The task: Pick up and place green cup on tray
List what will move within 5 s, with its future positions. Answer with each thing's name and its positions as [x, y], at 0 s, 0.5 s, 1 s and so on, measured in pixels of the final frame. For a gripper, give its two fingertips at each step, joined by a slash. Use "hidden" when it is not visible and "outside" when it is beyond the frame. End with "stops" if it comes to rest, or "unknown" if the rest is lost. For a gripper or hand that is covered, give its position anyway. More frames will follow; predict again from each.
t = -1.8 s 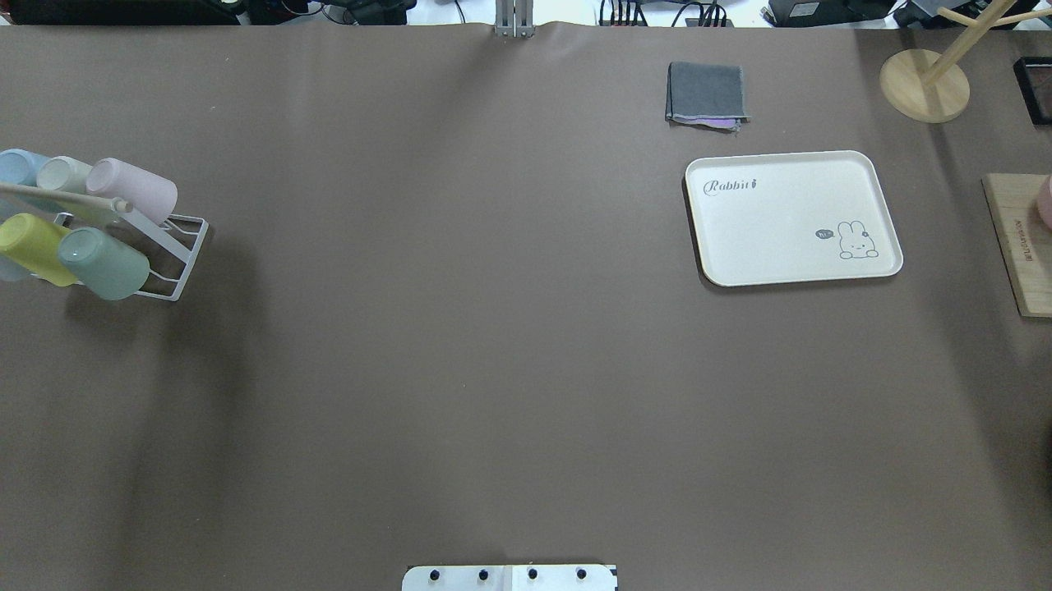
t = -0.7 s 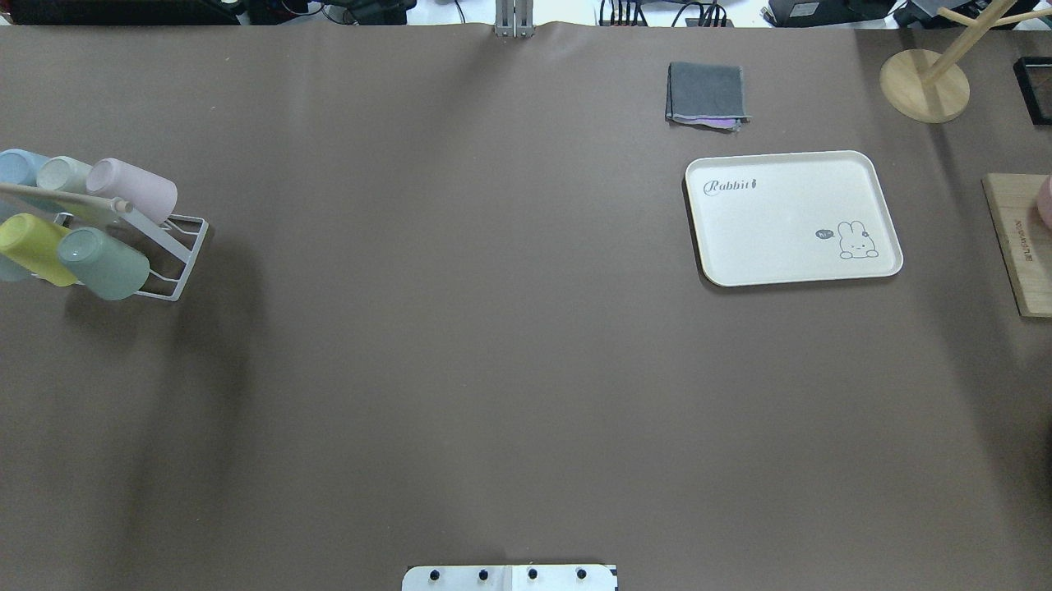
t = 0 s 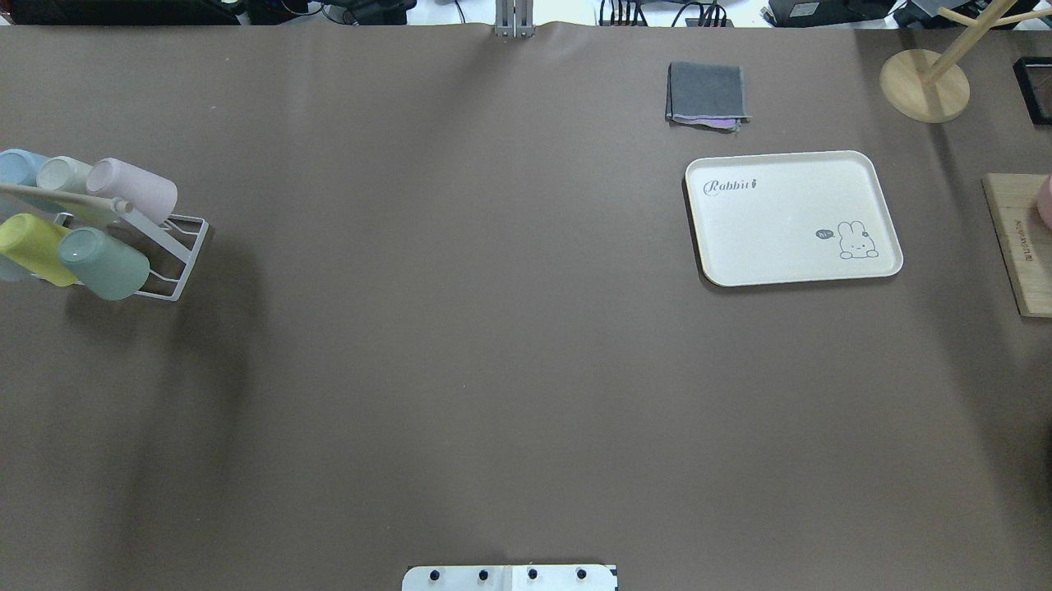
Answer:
robot's left gripper: outside outside outside outside outside [50, 180]/[3, 241] [118, 226]/[58, 274] [136, 248]/[69, 286] stops
robot's right gripper: outside outside outside outside outside outside outside [1012, 207]/outside [920, 201]/[971, 195] [891, 204]/[940, 195] [878, 198]/[922, 190]

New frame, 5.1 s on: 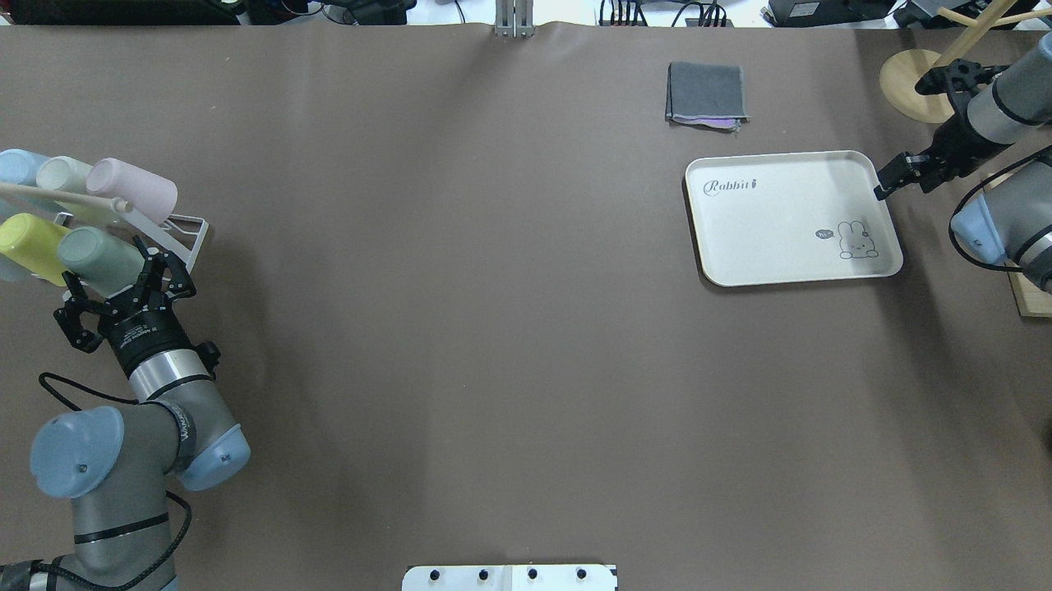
green cup: [104, 261] [107, 258] [109, 256] [109, 250] [107, 242] [106, 236] stops
white rabbit tray: [792, 218] [792, 218] [794, 230] [795, 230] [796, 226] [790, 213] [764, 174] [738, 135] [687, 125] [624, 151] [571, 169]
robot's left gripper: [136, 242]/[71, 275] [138, 239]/[72, 270] [140, 238]/[76, 266] [142, 237]/[80, 264] [144, 235]/[82, 262] [136, 234]/[85, 256] [115, 236]/[100, 242] [116, 234]/[99, 241] [152, 241]/[83, 269] [148, 247]/[79, 275] [144, 240]/[76, 268]
robot's right gripper: [874, 199]/[916, 192] [862, 209]/[902, 202] [869, 211]/[879, 210] [872, 215]/[875, 214] [873, 214]/[876, 214] [879, 195]/[882, 195] [877, 163]/[879, 162] [841, 121]/[844, 122] [781, 113]/[783, 113] [719, 137]/[721, 138] [668, 157]/[671, 157]

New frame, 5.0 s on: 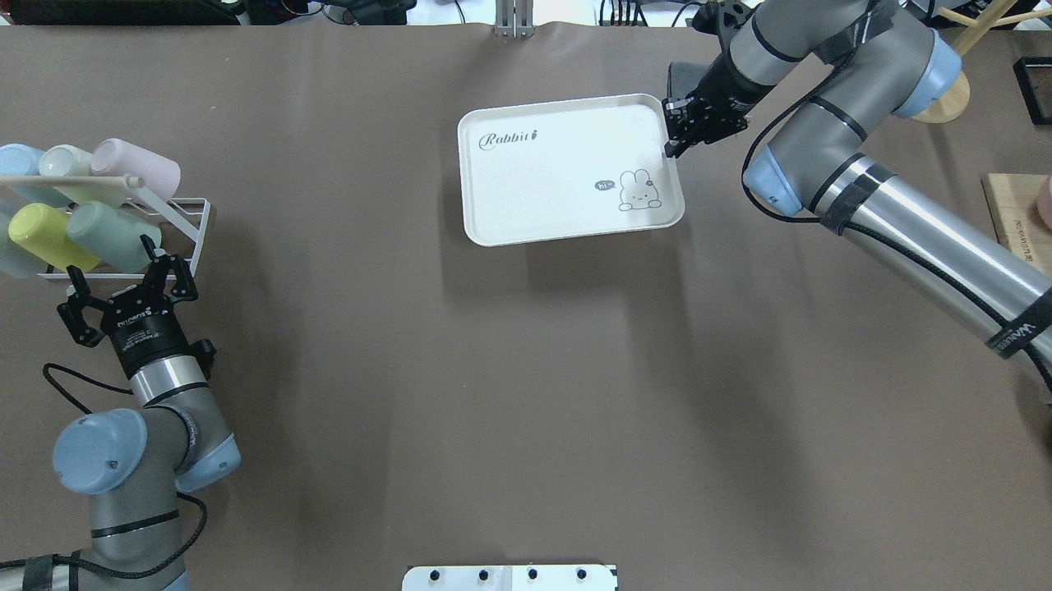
green cup: [113, 236] [110, 235] [108, 234] [108, 230] [106, 224] [93, 216] [60, 206] [29, 201] [51, 245] [170, 282] [265, 280]
white rabbit tray: [570, 169] [524, 207] [506, 232] [505, 243] [506, 249] stops
robot's left gripper: [144, 240]/[76, 268] [135, 221]/[69, 249] [133, 211]/[68, 238] [134, 204]/[71, 229] [124, 197]/[76, 215] [113, 186]/[62, 206] [78, 172]/[23, 195] [40, 160]/outside [13, 210]/[2, 259] [138, 285]/[183, 317] [273, 288]/[322, 308]
robot's right gripper: [668, 157]/[670, 157] [616, 198]/[619, 198] [605, 235]/[608, 235] [604, 241]/[607, 241] [604, 245]/[606, 245] [605, 249]/[607, 249] [595, 246]/[620, 250] [596, 219]/[647, 229] [641, 178]/[692, 188] [696, 155]/[746, 157] [813, 106]/[872, 97]

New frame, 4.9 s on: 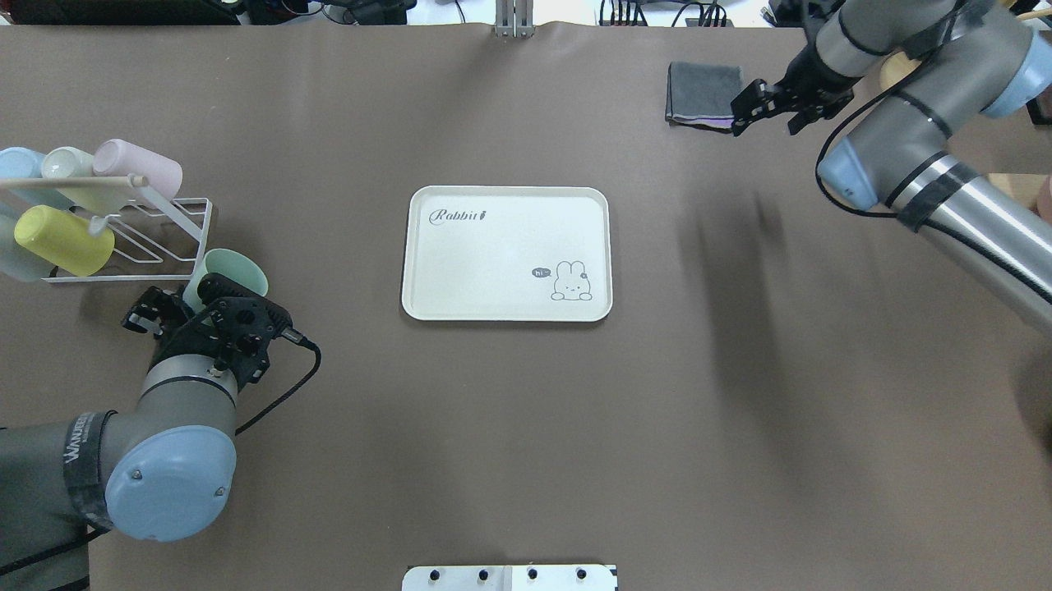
green cup: [225, 284] [376, 269] [429, 264] [462, 227] [490, 194] [490, 207] [502, 224] [507, 239] [512, 250] stops
robot's left gripper: [238, 292]/[288, 313] [367, 279]/[413, 295] [435, 272]/[477, 285] [463, 232]/[504, 239] [476, 208]/[516, 212] [476, 222]/[516, 224] [487, 241]/[526, 243] [486, 250]/[535, 254] [488, 252]/[545, 257] [484, 263]/[542, 273] [459, 268]/[519, 285]
robot's right gripper: [786, 108]/[841, 101] [877, 158]/[946, 141] [1017, 214]/outside outside outside outside outside outside outside outside outside

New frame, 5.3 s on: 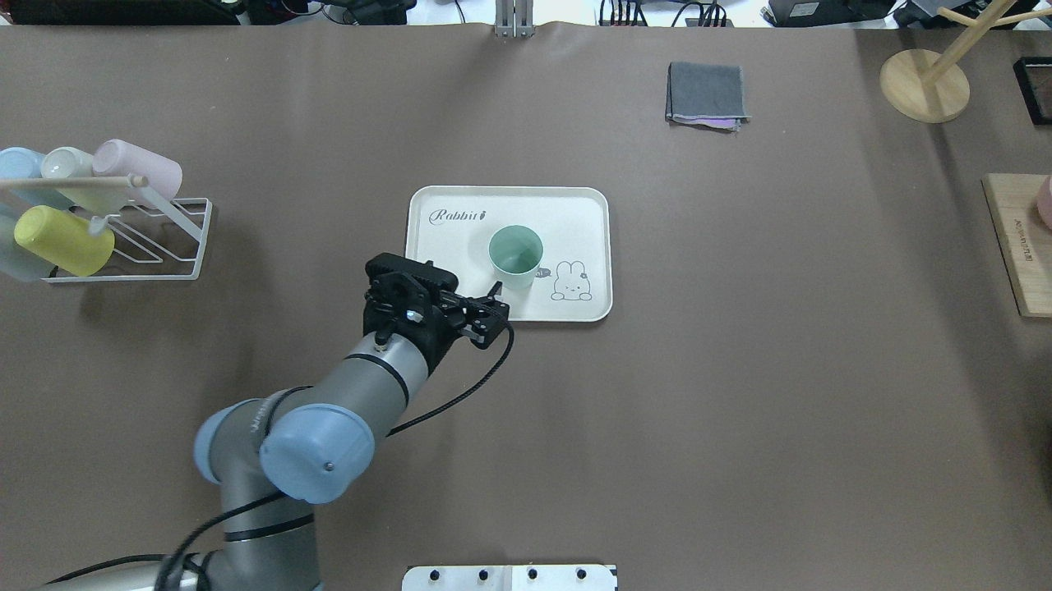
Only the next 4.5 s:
robot's left gripper: [404, 262]/[468, 282] [246, 202]/[314, 217] outside/[62, 175] outside outside outside outside outside stops

